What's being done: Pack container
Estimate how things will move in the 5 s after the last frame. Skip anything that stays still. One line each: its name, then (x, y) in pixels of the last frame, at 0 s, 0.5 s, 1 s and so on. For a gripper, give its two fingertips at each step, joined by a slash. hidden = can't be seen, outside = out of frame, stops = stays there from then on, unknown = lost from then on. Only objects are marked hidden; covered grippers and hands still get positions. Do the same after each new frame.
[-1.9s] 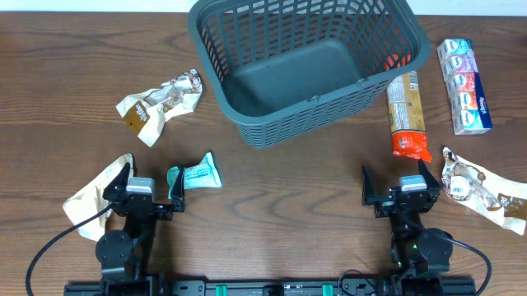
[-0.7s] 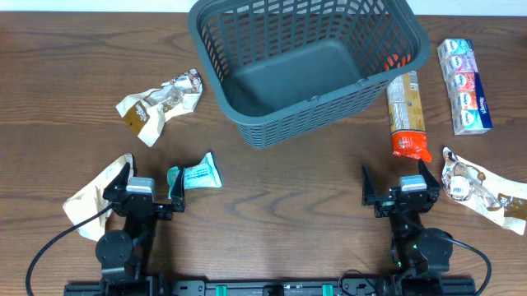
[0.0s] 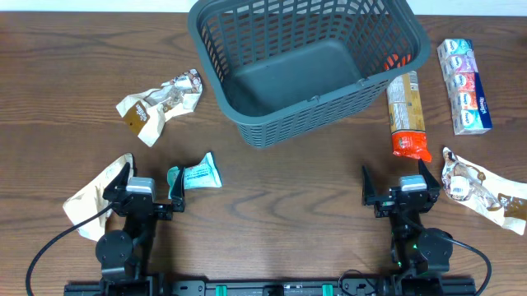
robot's left gripper: (131, 164)/(177, 169) (145, 163)/(188, 172) (162, 188)/(208, 224) (199, 239)/outside (191, 200)/(220, 256) (182, 177)/(211, 224) (154, 196)/(176, 185) (139, 197)/(170, 176) (140, 177)/(174, 167) (135, 164)/(177, 160) (250, 138)/(300, 165)
robot's right gripper: (370, 167)/(417, 162) (365, 167)/(409, 160) (424, 182)/(487, 180) (394, 227)/(452, 198) (415, 176)/(468, 178) (416, 138)/(476, 132) (435, 102)/(499, 111) (405, 68)/(460, 78) (391, 77)/(441, 85) (396, 83)/(448, 89) (371, 73)/(422, 73)

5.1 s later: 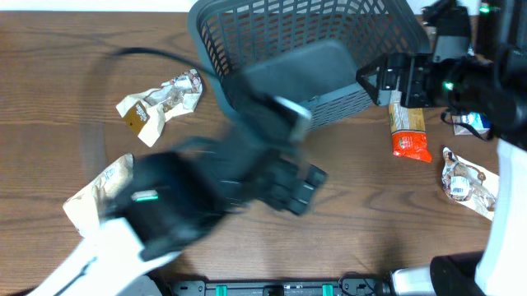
robot's left gripper: (272, 146)/(322, 177) (266, 141)/(318, 168) (273, 149)/(324, 177) (288, 167)/(337, 198) (293, 178)/(339, 210) (315, 189)/(316, 189) (295, 166)/(296, 167) (289, 153)/(290, 154) (277, 139)/(278, 139) (270, 128)/(271, 128) (253, 113)/(254, 113)
robot's right gripper: (367, 75)/(419, 75) (395, 41)/(452, 40) (366, 28)/(413, 24) (353, 27)/(396, 21) (349, 36)/(389, 32) (371, 33)/(376, 33) (373, 38)/(373, 38) (368, 59)/(368, 59) (368, 59)/(368, 59) (367, 61)/(367, 61) (367, 64)/(367, 64)

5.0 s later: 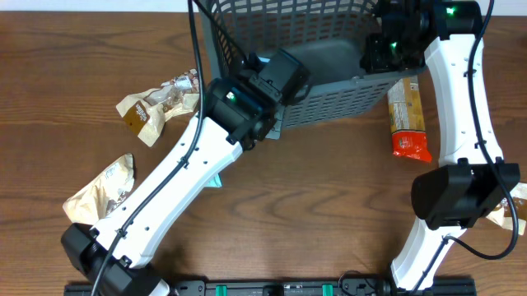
robot's left gripper: (253, 113)/(254, 113) (255, 106)/(256, 106) (247, 101)/(250, 102) (242, 104)/(250, 106) (240, 109)/(271, 120) (212, 117)/(264, 135) (138, 141)/(200, 157) (125, 153)/(187, 169) (97, 142)/(164, 154) (111, 148)/(175, 162) (114, 149)/(177, 164)
robot's right gripper: (367, 64)/(367, 64) (366, 75)/(366, 75) (360, 78)/(360, 78) (360, 78)/(363, 78) (349, 50)/(393, 44) (380, 34)/(434, 26) (477, 38)/outside (487, 44)/outside (459, 94)/(503, 93) (461, 109)/(504, 106) (466, 85)/(510, 82)

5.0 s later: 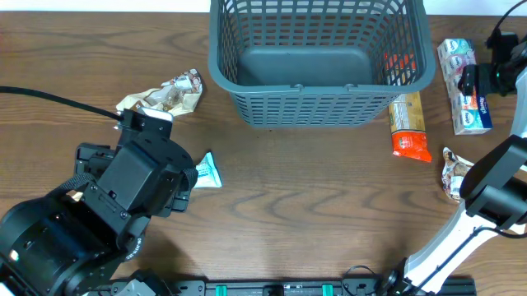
multicolored tissue multipack: (464, 86) (464, 86) (466, 84) (467, 81) (505, 50) (477, 17) (414, 14) (363, 26) (346, 39) (328, 52) (311, 68)
robot's left gripper: (114, 149)/(177, 164) (117, 150)/(180, 165) (118, 150)/(180, 165) (117, 150)/(180, 165) (118, 150)/(180, 165) (120, 151)/(182, 167) (126, 154)/(188, 171) stops
robot's right gripper: (467, 83)/(510, 80) (453, 92)/(493, 92) (447, 106)/(484, 108) (470, 106)/(473, 107) (497, 77)/(501, 78) outside (394, 9)/(399, 8) (365, 29)/(369, 28) (359, 53)/(366, 52) (354, 43)/(375, 38) (348, 33)/(385, 26)

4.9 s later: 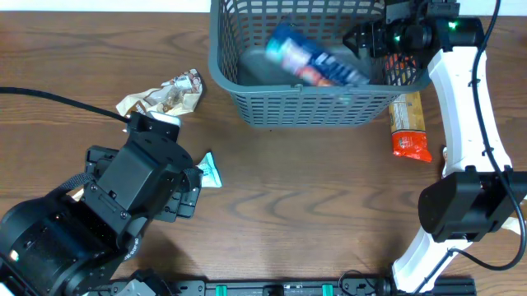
multicolored tissue multipack: (315, 62) (299, 84) stops
robot's right gripper: (349, 38)/(381, 31) outside (515, 18)/outside (498, 64)/outside (437, 96)/(478, 95) (413, 118)/(451, 113) (399, 105)/(435, 101) (393, 107)/(428, 106) (389, 114)/(423, 113) (389, 114)/(423, 114) (397, 116)/(415, 116)

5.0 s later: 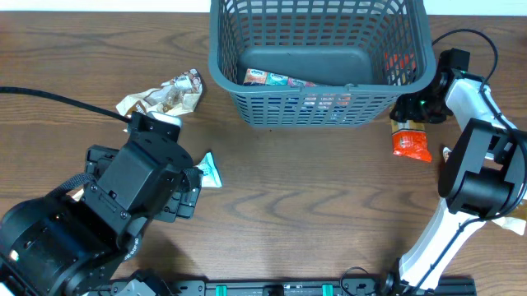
orange-ended spaghetti packet: (407, 107) (412, 100) (479, 70) (504, 28) (448, 20) (376, 21) (338, 20) (324, 27) (310, 65) stops
robot's right gripper: (397, 116)/(415, 116) (409, 111)/(410, 111) (480, 83)/(482, 84) (516, 15)/(517, 16) outside (364, 21)/(365, 19) (341, 23)/(342, 21) (333, 35)/(335, 33) (325, 40)/(337, 21) outside outside

